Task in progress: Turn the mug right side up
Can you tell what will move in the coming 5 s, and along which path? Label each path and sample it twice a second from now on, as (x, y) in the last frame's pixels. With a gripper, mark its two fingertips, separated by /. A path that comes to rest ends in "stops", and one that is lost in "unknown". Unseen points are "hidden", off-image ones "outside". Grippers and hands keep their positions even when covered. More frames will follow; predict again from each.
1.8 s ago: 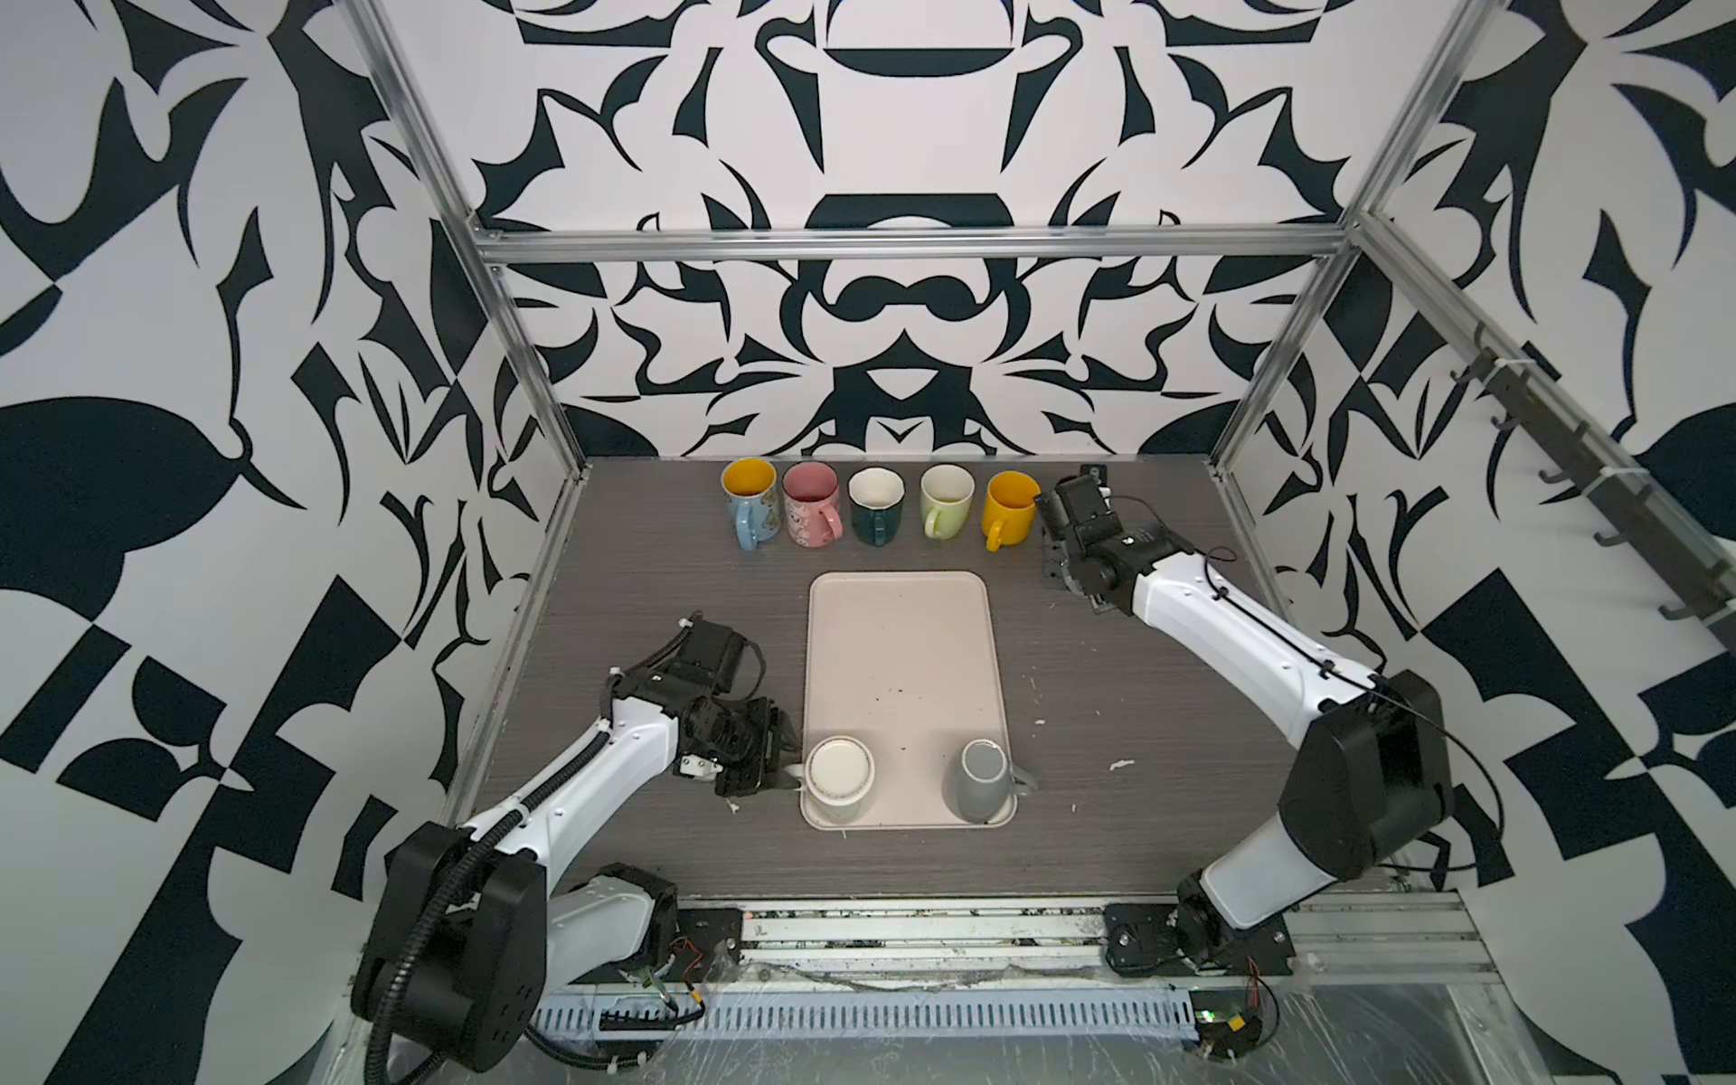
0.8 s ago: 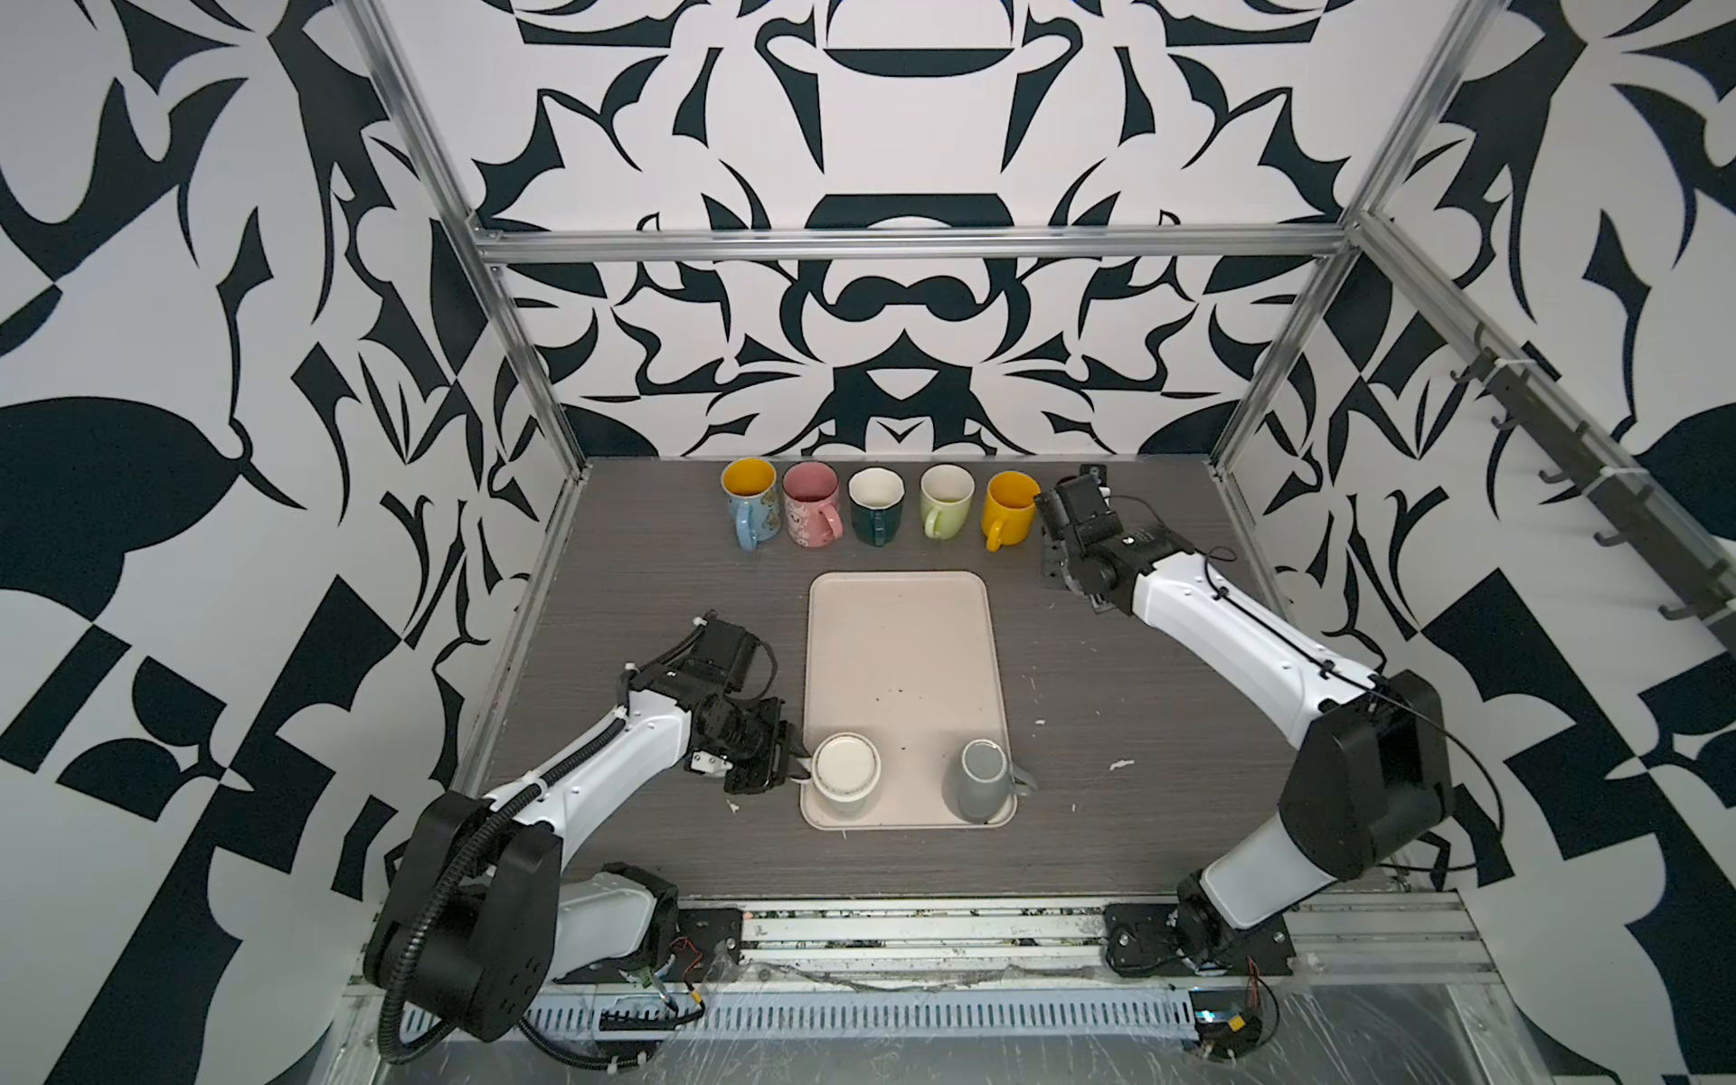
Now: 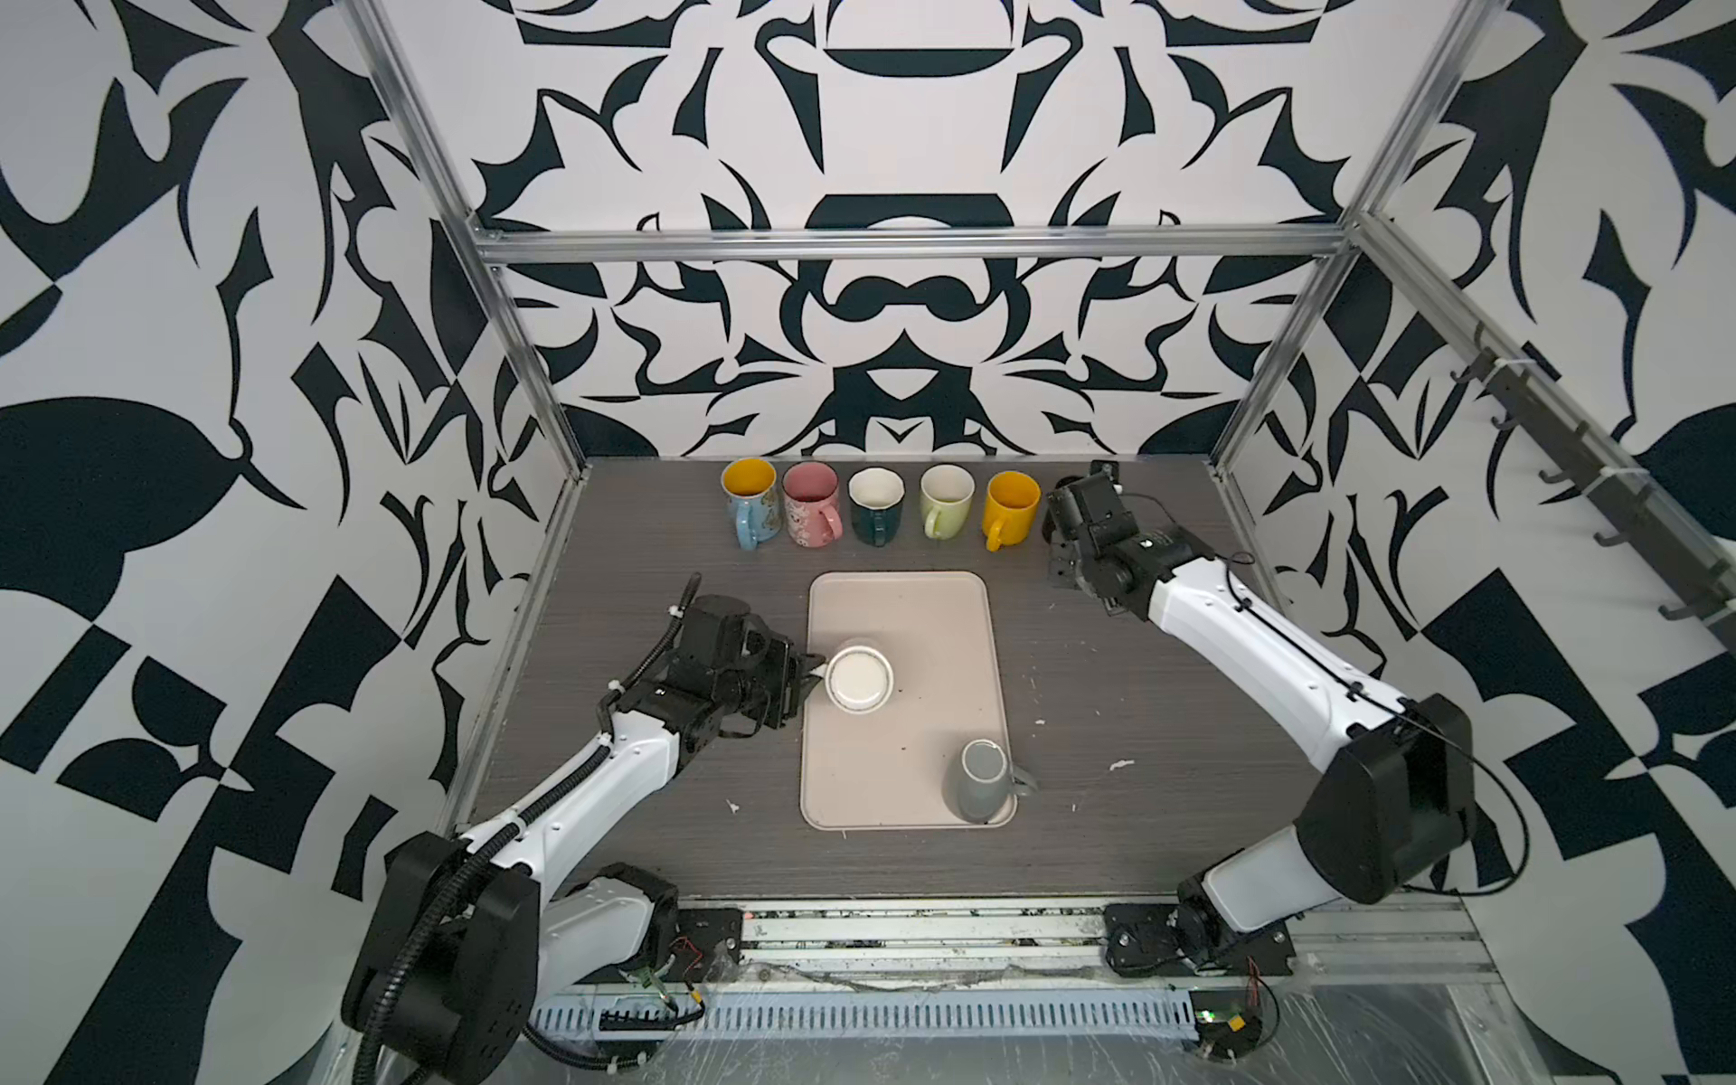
white mug with red interior: (857, 678) (836, 621) (846, 613) (853, 563) (895, 543) (904, 534) stops
robot's left gripper: (823, 670)/(824, 660) (805, 609)/(811, 603) (830, 605)/(841, 608) (864, 571)/(874, 576) (924, 565)/(929, 570) (936, 560)/(941, 565) stops
robot's right gripper: (1070, 555)/(1107, 558) (1061, 559)/(1091, 563) (1019, 547)/(1044, 550) (982, 545)/(1004, 550) (960, 516)/(984, 523) (942, 525)/(963, 535) (939, 538)/(953, 547) stops

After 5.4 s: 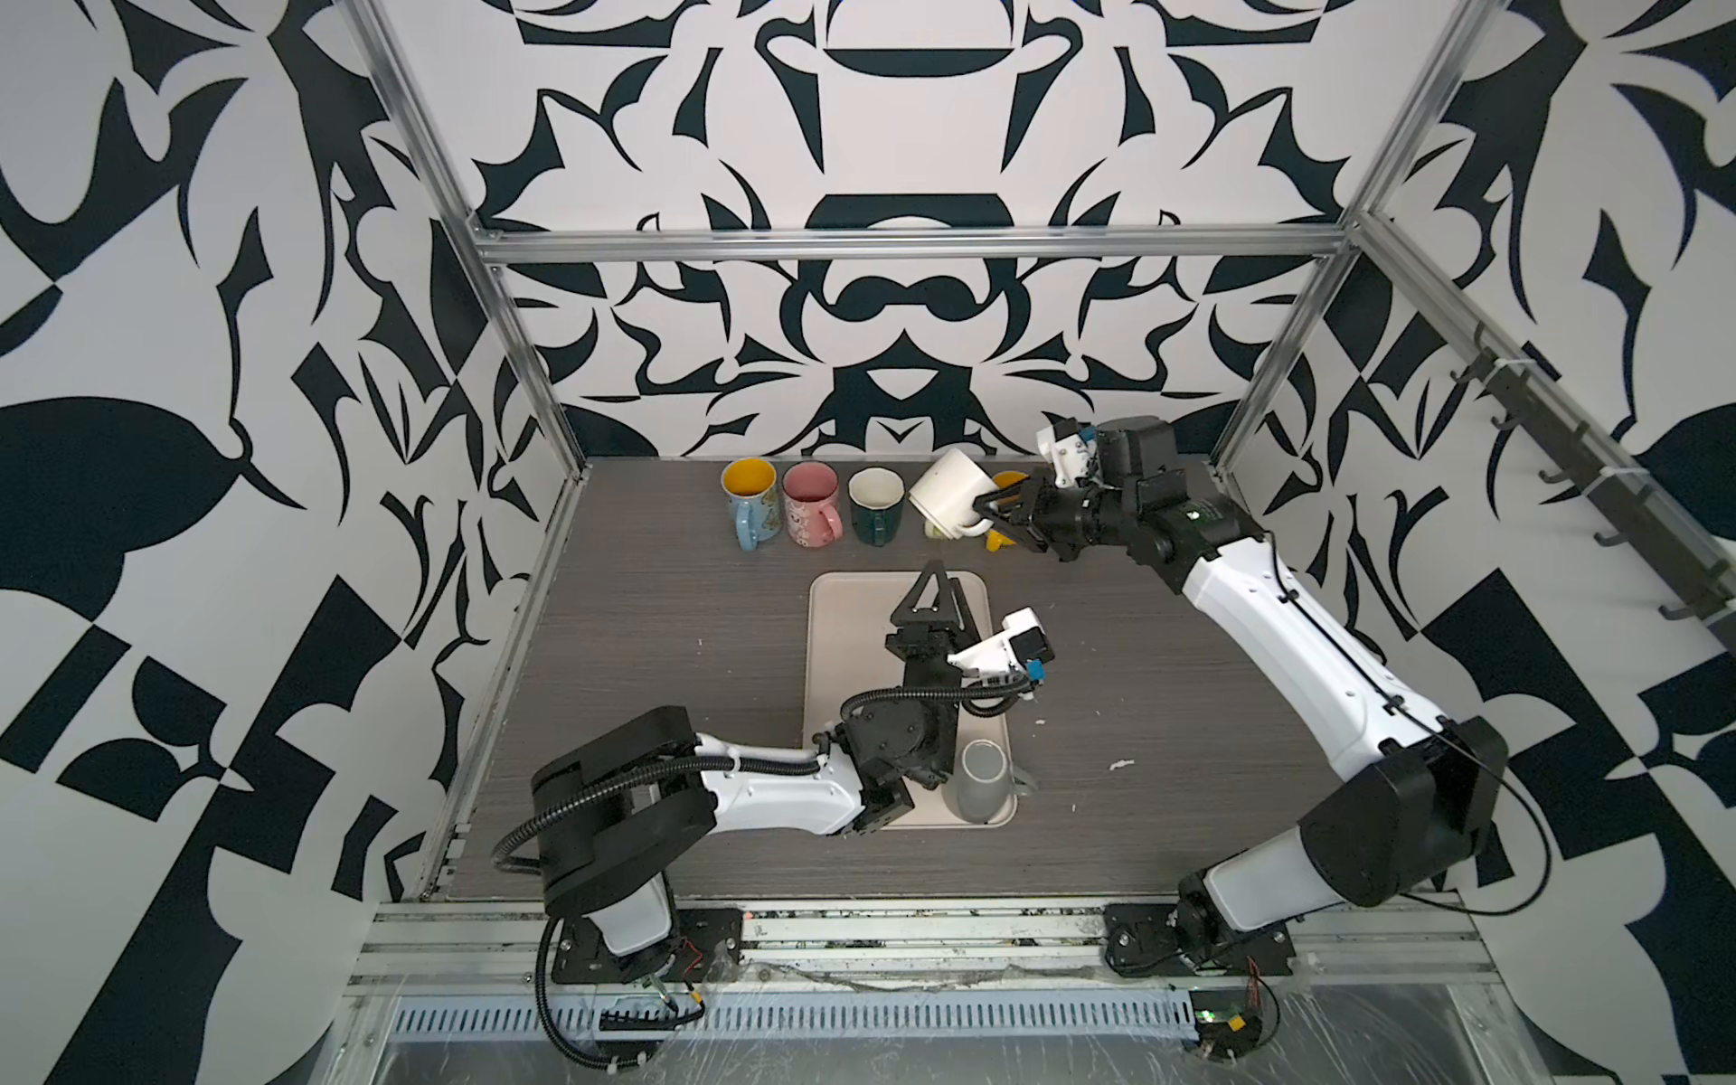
white mug with red interior: (952, 496) (1005, 537) (1058, 578) (1063, 589) (1054, 593) stops
robot's left gripper: (939, 563)/(953, 579) (903, 546)/(930, 562) (775, 521)/(819, 529) (768, 552)/(807, 553) (777, 557)/(815, 556) (775, 557)/(814, 556) (772, 556)/(811, 554) (770, 556)/(810, 553) (766, 559)/(807, 556) (752, 571)/(797, 568) (745, 582)/(790, 578)
robot's right gripper: (978, 510)/(982, 514) (1040, 519)/(1044, 521) (1078, 601)/(1084, 602) (1073, 603)/(1079, 603) (1062, 613)/(1068, 613) (1058, 614)/(1064, 614) (1060, 618)/(1069, 617) (1058, 625)/(1077, 624) (1066, 616)/(1095, 619) (1044, 655)/(1071, 662) (1030, 726)/(1059, 747)

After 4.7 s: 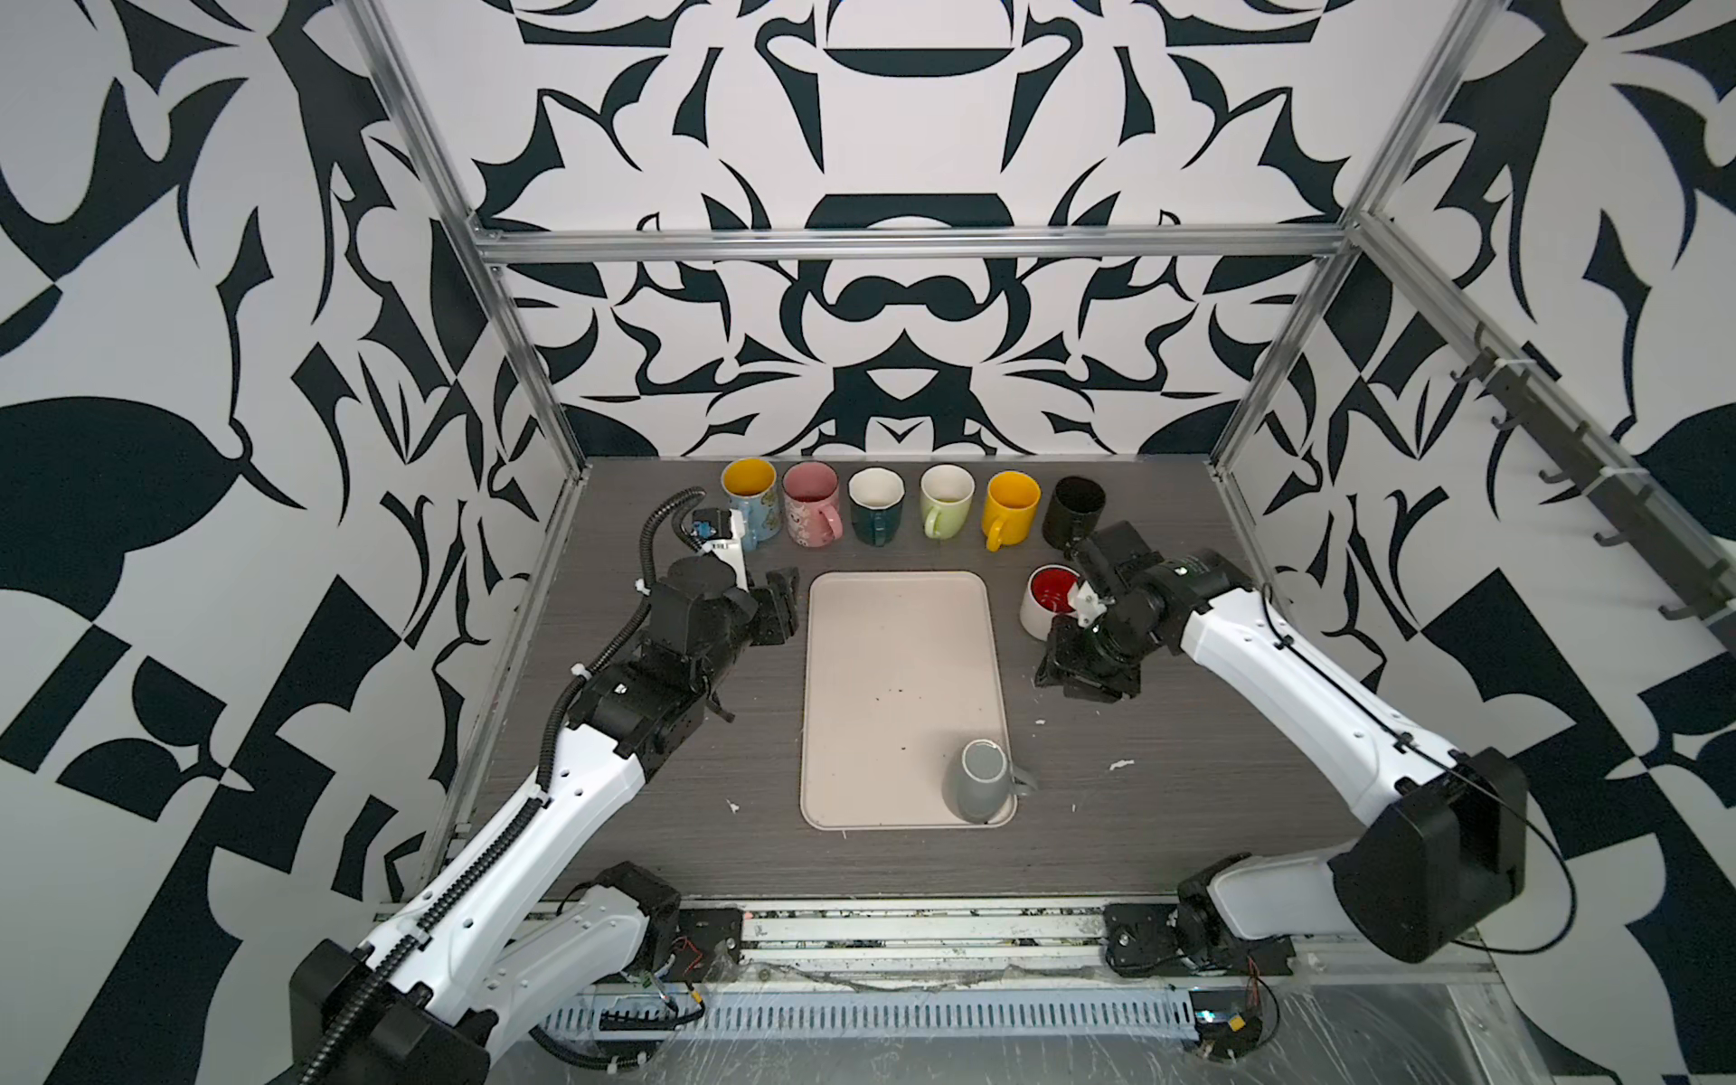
grey mug: (982, 781) (982, 781) (982, 781) (980, 781) (973, 781) (967, 781) (964, 780) (961, 779) (967, 762) (969, 746) (966, 732)
robot's right gripper: (1037, 682)/(1064, 692) (1029, 743)/(1056, 771) (1022, 755)/(1043, 795) (1001, 751)/(1020, 790) (997, 756)/(1009, 781) (991, 753)/(1001, 772) (987, 749)/(996, 766) (982, 749)/(985, 754) (972, 731)/(973, 735) (960, 703)/(961, 704) (949, 693)/(950, 694)

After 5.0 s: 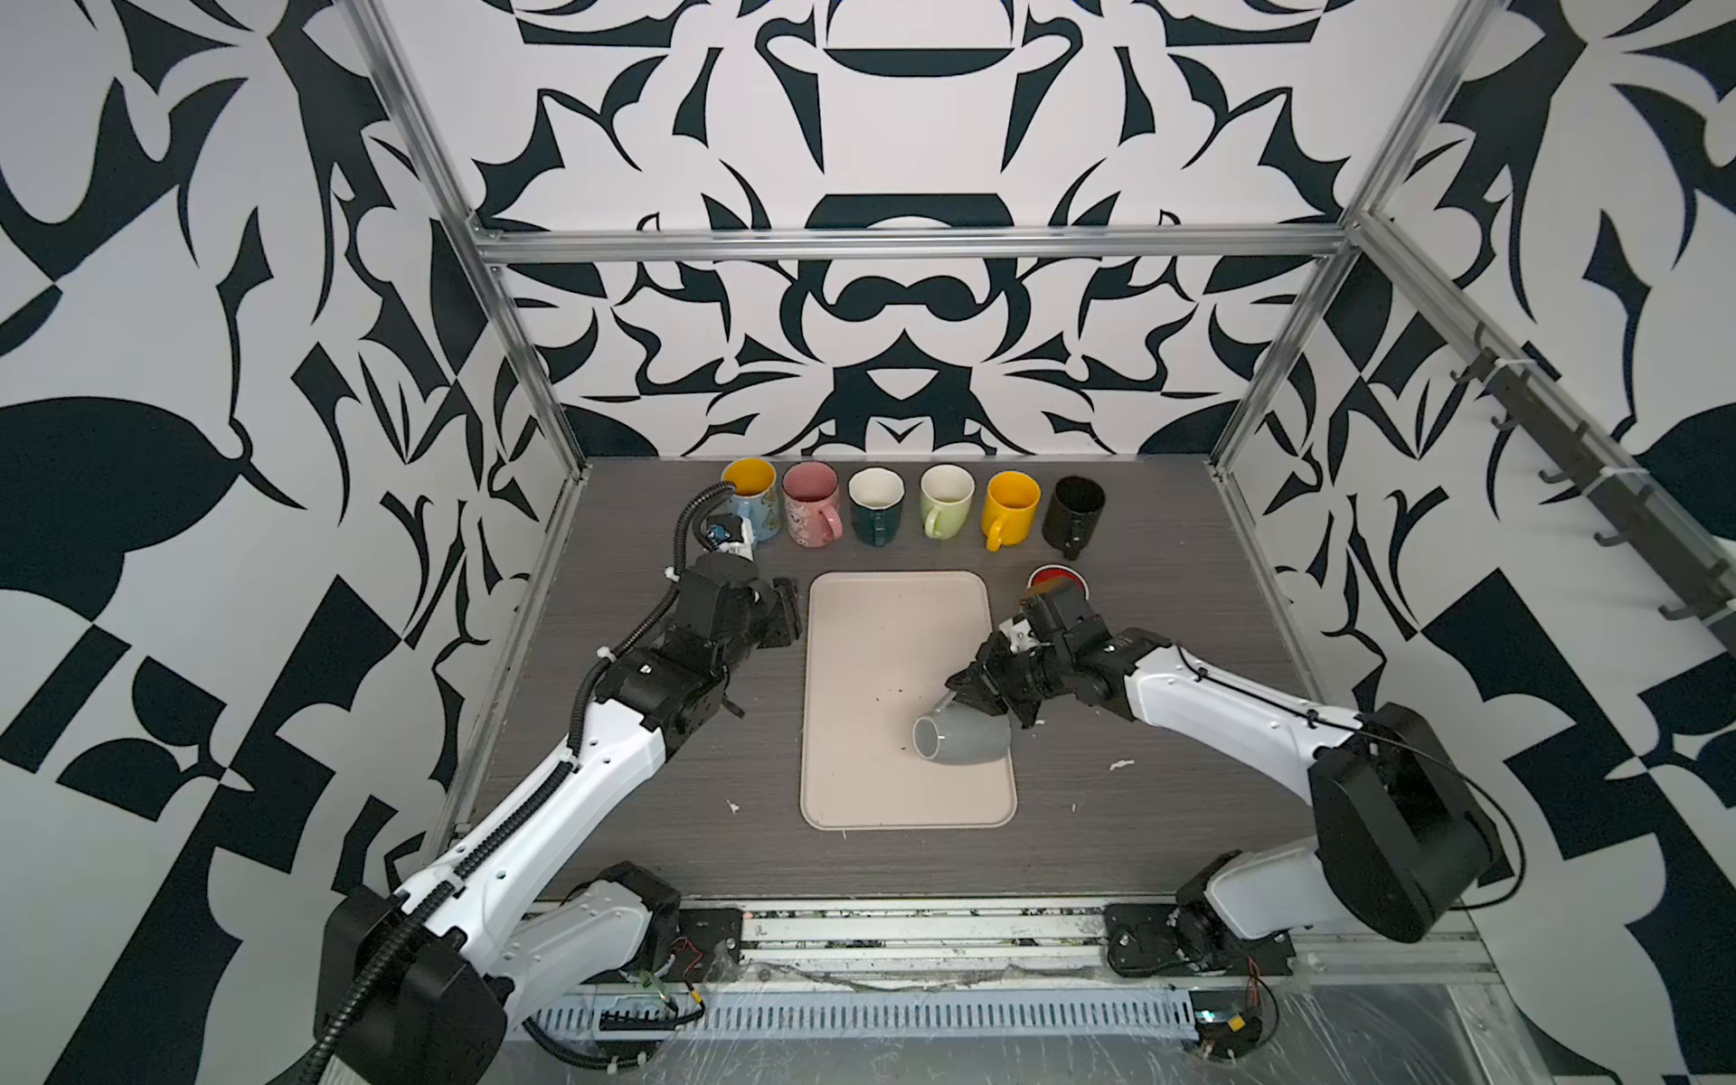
grey mug: (966, 732) (958, 713) (952, 679) (952, 626) (952, 572) (929, 566) (918, 558) (911, 560) (904, 559) (901, 553) (893, 545)
robot's left gripper: (750, 587)/(795, 583) (764, 575)/(807, 571) (795, 555)/(836, 556) (830, 528)/(869, 543) (831, 519)/(869, 542) (839, 548)/(874, 571) (856, 582)/(891, 608) (855, 584)/(890, 609) (866, 588)/(893, 606) stops
robot's right gripper: (949, 693)/(950, 694) (941, 684)/(942, 684) (923, 664)/(924, 664) (919, 641)/(919, 641) (915, 604)/(916, 603) (901, 594)/(901, 593) (891, 584)/(892, 584) (884, 593)/(884, 593) stops

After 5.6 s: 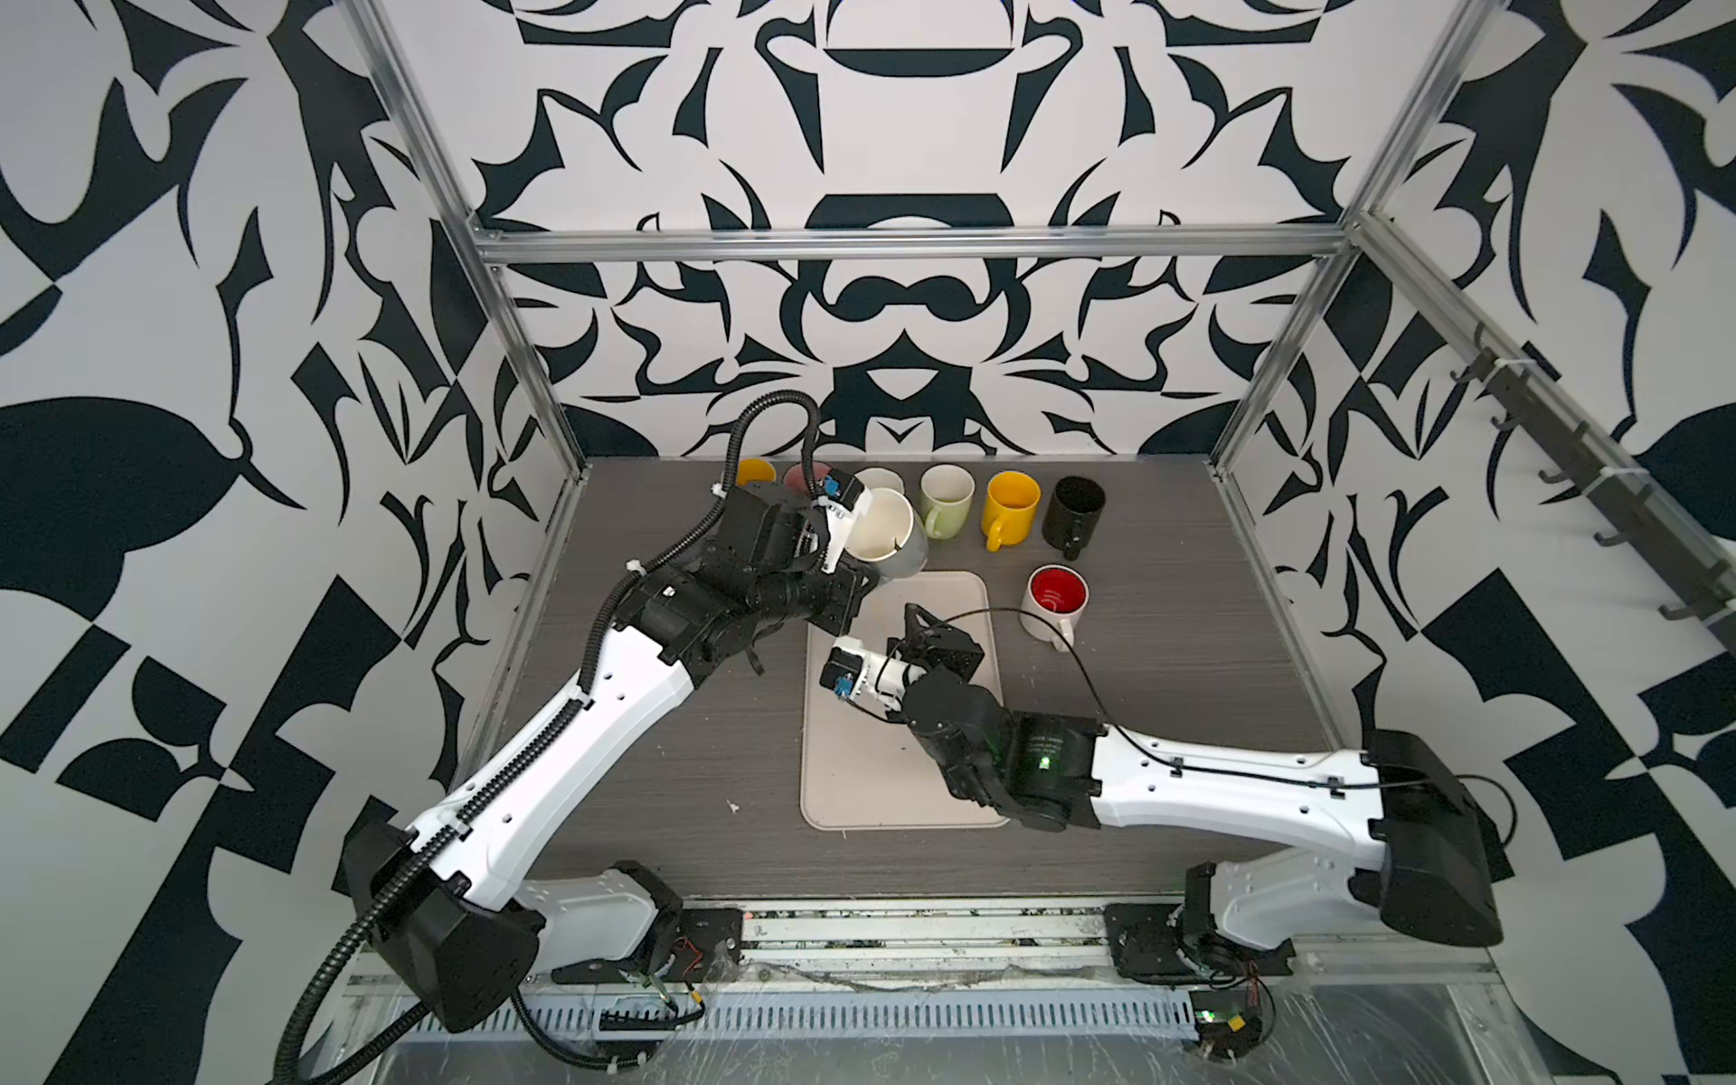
grey mug: (884, 534) (863, 521) (827, 499) (788, 528) (757, 553) stops
robot's left gripper: (865, 573)/(874, 578) (848, 560)/(857, 564) (813, 537)/(824, 540) (772, 556)/(782, 556) (757, 571)/(766, 570) (760, 587)/(769, 586) (754, 591)/(763, 590) (754, 592)/(763, 591) (755, 591)/(763, 589) (751, 594)/(767, 592) (740, 590)/(767, 586)
robot's right gripper: (897, 632)/(913, 602) (932, 619)/(968, 589) (950, 648)/(998, 616) (976, 640)/(1025, 621) (961, 643)/(1015, 631) (959, 646)/(1012, 638) stops

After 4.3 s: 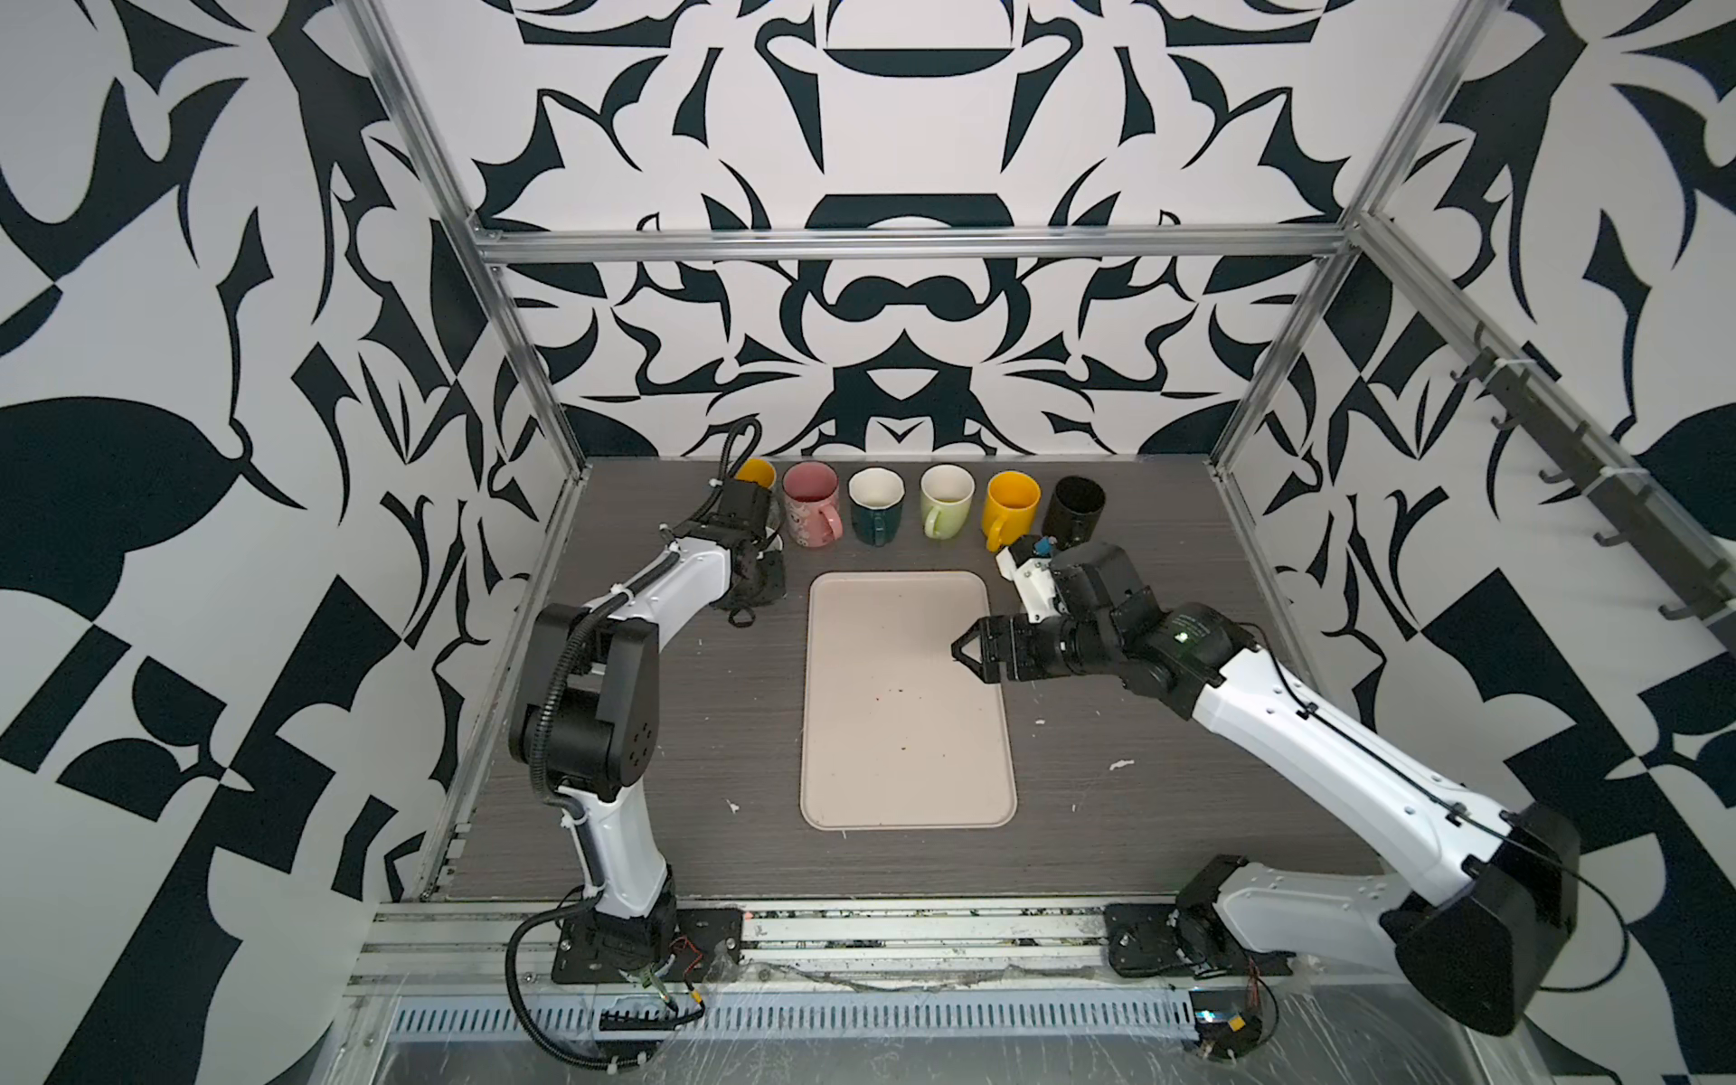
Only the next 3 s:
robot's left gripper: (754, 591)/(765, 590) (744, 595)/(770, 591) (717, 575)/(751, 570) (646, 599)/(711, 587) (611, 647)/(688, 630) (625, 645)/(698, 635) (626, 637)/(696, 626)
robot's right gripper: (954, 650)/(1005, 646) (953, 650)/(1003, 646) (965, 642)/(1017, 636) (1066, 586)/(1147, 582) (1120, 626)/(1201, 627) (1108, 632)/(1181, 634) (1096, 619)/(1167, 620)

